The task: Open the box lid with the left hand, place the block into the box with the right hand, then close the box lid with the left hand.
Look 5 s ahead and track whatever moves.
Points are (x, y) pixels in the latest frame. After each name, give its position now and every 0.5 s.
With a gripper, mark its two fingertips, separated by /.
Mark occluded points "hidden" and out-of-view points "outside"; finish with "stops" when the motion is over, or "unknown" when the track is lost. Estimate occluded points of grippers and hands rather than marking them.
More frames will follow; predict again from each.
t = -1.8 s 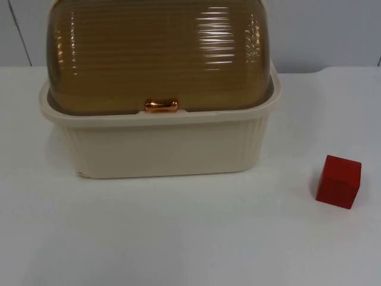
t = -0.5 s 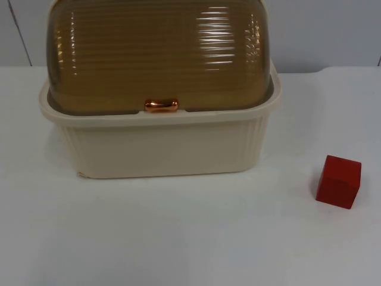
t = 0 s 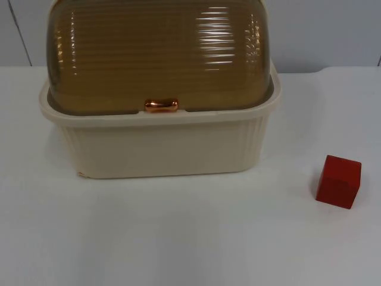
robot's left gripper: outside outside outside outside/(29, 11) (127, 58)/(130, 135) (170, 74)/(175, 150) (156, 93)/(164, 162) (162, 130)/(164, 152) (154, 115)/(154, 116) (166, 134)/(166, 134) (166, 133)/(166, 133)

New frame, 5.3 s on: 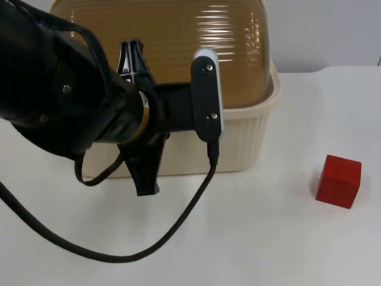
amber translucent box lid: (159, 54) (159, 54) (159, 54) (159, 54) (159, 45) (159, 25) (158, 11) (158, 15) stops
robot's left gripper: (158, 129)/(158, 129) (161, 120)/(161, 120) (156, 119)/(156, 119) (153, 122)/(153, 122) (150, 102)/(150, 103) (158, 63)/(158, 63) (138, 7)/(138, 7) outside outside stops

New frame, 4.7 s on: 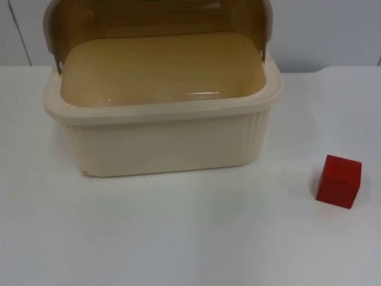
red block: (339, 182) (339, 182) (339, 182) (339, 182) (339, 182) (339, 182) (339, 182) (340, 177) (346, 156) (352, 135) (331, 105)
robot's right gripper: outside outside outside outside outside outside (355, 188)/(380, 154) (343, 198)/(360, 161) (345, 195)/(355, 175) (346, 168)/(361, 152) outside

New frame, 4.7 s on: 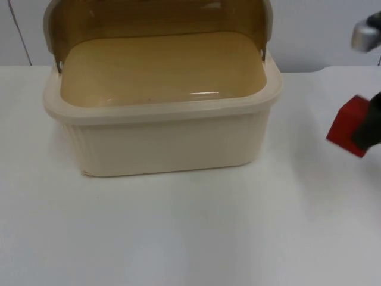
red block: (355, 126) (314, 91) (274, 55) (233, 19) (215, 32) (207, 42) hidden hidden hidden hidden hidden
robot's right gripper: (362, 144)/(380, 129) outside outside (239, 33)/(268, 20) (211, 57)/(239, 46) (200, 63)/(227, 53) (184, 79)/(231, 61) (212, 86)/(261, 64) outside outside outside

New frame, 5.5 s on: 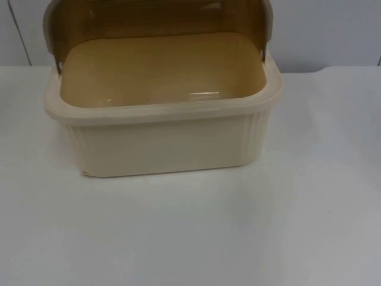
amber translucent box lid: (158, 15) (158, 15) (158, 15) (158, 15) (158, 15) (158, 15) (158, 14) (158, 10) (160, 30) (161, 53) (161, 53)
robot's left gripper: outside outside outside outside outside outside outside (170, 4)/(170, 4) (189, 52)/(189, 52) (176, 42)/(176, 42) outside

